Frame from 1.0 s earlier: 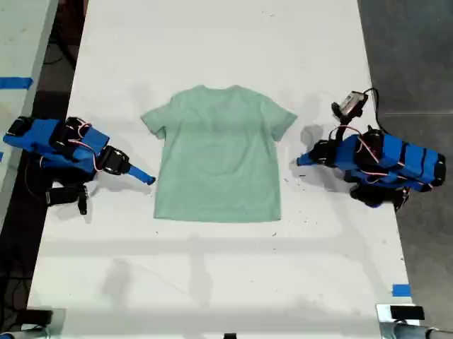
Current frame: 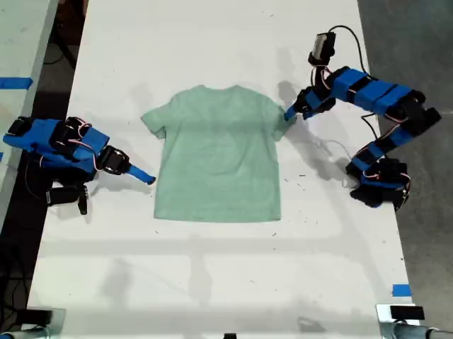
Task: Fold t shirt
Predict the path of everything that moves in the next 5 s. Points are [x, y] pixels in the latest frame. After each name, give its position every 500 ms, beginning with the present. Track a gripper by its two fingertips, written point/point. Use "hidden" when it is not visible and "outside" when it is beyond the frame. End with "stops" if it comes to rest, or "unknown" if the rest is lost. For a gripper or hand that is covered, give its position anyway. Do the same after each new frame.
robot's right gripper: [307, 113]/[295, 112] [303, 112]/[298, 112] [272, 96]/[271, 96] [237, 126]/[233, 128] [269, 109]/[266, 109] [296, 162]/[296, 162] [304, 168]/[303, 168] stops

